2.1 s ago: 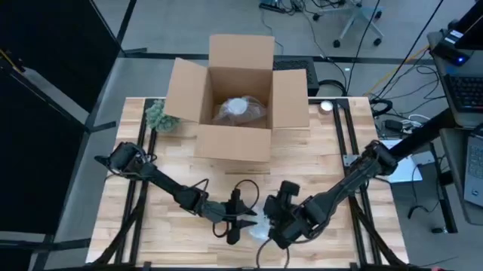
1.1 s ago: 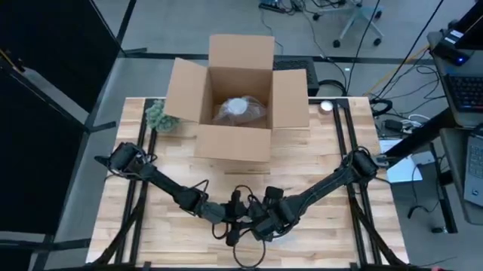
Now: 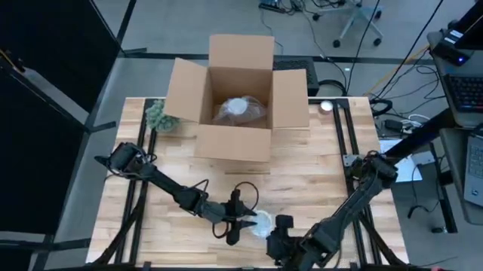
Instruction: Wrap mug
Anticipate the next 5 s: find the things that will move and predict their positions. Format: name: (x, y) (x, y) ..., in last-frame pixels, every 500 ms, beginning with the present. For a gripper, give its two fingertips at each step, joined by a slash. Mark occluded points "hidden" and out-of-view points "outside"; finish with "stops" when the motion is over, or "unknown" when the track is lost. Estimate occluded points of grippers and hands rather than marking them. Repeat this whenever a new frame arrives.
left gripper: (257, 215)/(257, 224) (257, 215)/(257, 224) (257, 215)/(257, 224) (244, 215)/(243, 224) (240, 203)/(239, 214) (254, 212)/(255, 222) (257, 213)/(257, 223) (257, 213)/(257, 223) (257, 213)/(257, 223) (257, 213)/(257, 224) (250, 215)/(248, 225)
right gripper: (268, 236)/(269, 240) (262, 230)/(265, 234) (256, 224)/(260, 229) (256, 224)/(260, 229) (256, 224)/(261, 229) (257, 224)/(262, 229) (258, 224)/(263, 230) (257, 223)/(263, 234) (255, 219)/(260, 230) stops

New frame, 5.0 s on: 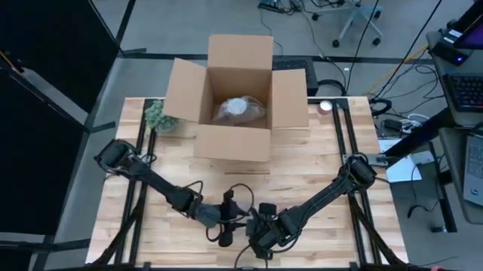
bubble-wrapped mug: (260, 222) (254, 220) (244, 206) (225, 152) (225, 111) (231, 88) (236, 95) (241, 99) (244, 100) stops
left gripper: (250, 215)/(248, 225) (239, 221)/(238, 231) (229, 224)/(229, 235) (226, 215)/(225, 226) (226, 204)/(225, 214) (225, 193)/(225, 204) (224, 193)/(224, 203) (223, 193)/(224, 202) (223, 193)/(223, 202) (213, 189)/(213, 198) (195, 181)/(194, 187)
right gripper: (255, 221)/(259, 228) (252, 220)/(255, 227) (247, 209)/(249, 215) (233, 154)/(234, 161) (228, 112)/(228, 118) (230, 88)/(226, 94) (235, 90)/(228, 101) (237, 90)/(228, 103) (243, 91)/(236, 104) (257, 117)/(253, 131) (266, 155)/(263, 166)

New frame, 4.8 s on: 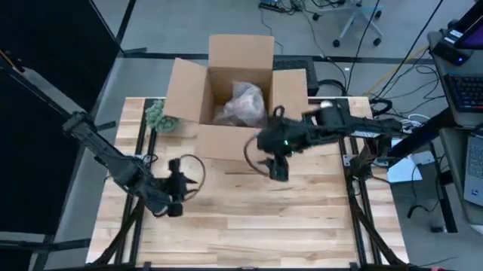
left gripper: (198, 183)/(198, 190) (190, 179)/(189, 183) (183, 175)/(183, 177) (190, 178)/(190, 179) (189, 173)/(189, 175) (191, 174)/(191, 176) (193, 176)/(193, 178) (193, 176)/(193, 177) (192, 169)/(192, 171) (194, 160)/(194, 161) (194, 156)/(194, 158)
right gripper: (260, 148)/(257, 163) (274, 165)/(272, 172) (284, 178)/(284, 180) (285, 164)/(285, 166) (295, 156)/(295, 157) (302, 150)/(302, 152) (302, 153)/(302, 155) stops

